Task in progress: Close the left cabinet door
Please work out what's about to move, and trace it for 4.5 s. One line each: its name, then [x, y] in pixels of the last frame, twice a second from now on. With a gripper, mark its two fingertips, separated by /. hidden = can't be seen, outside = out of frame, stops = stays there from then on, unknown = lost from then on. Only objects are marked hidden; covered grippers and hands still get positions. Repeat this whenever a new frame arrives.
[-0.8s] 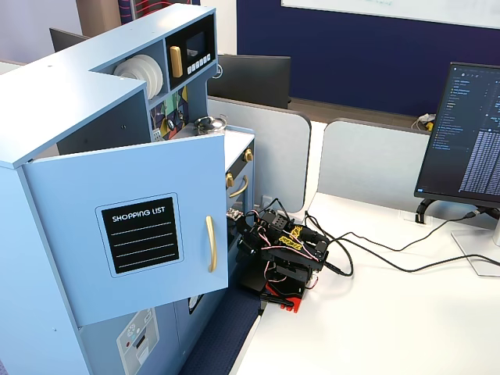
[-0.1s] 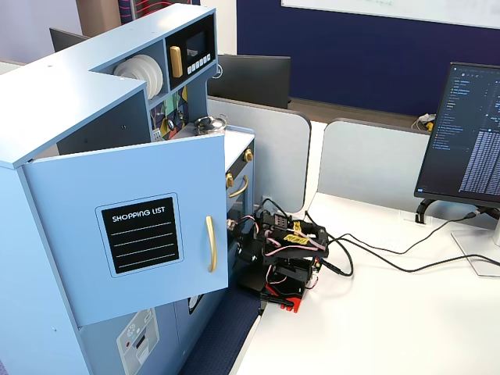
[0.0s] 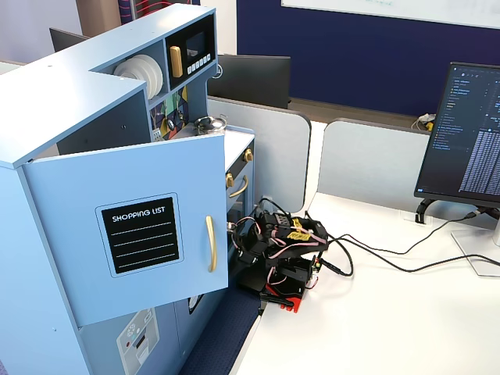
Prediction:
blue cabinet door with shopping list: [138, 226] [138, 226] [136, 224] [127, 216] [118, 207] [107, 203] [102, 203] stops
black robot gripper: [224, 273]/[229, 280] [237, 295]/[245, 302] [240, 308]/[250, 315] [204, 284]/[212, 293] [169, 260]/[174, 271] [150, 241]/[153, 252] [177, 239]/[179, 247] [212, 249]/[215, 255] [233, 259]/[236, 263] [232, 259]/[235, 264]

